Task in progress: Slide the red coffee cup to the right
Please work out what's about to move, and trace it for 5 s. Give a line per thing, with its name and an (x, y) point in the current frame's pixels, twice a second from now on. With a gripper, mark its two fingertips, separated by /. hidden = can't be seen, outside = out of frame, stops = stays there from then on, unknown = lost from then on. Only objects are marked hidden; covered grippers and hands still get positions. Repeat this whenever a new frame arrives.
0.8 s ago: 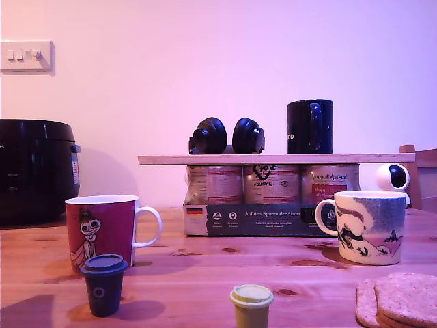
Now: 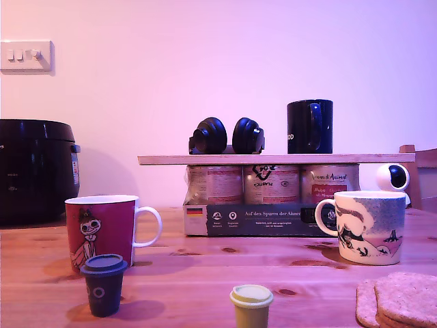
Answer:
red coffee cup: (104, 234) (104, 234) (104, 234) (102, 234) (101, 234) (101, 234) (101, 234) (103, 233) (112, 233) (141, 235) (179, 236)
left gripper: outside outside outside outside outside outside outside (49, 223)/(51, 219) (76, 224)/(78, 220) (104, 224)/(107, 220) (142, 217)/(144, 212)

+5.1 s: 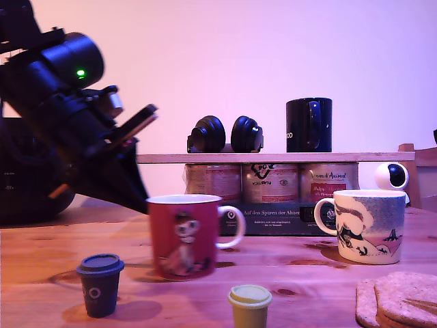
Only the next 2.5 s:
red coffee cup: (186, 236) (222, 236) (228, 237) (234, 237) (240, 237) (242, 237)
left gripper: (150, 215)/(152, 210) (183, 236)/(186, 232) (152, 201)/(155, 196) (121, 166)/(125, 161) (90, 130)/(94, 126) (44, 112)/(48, 108)

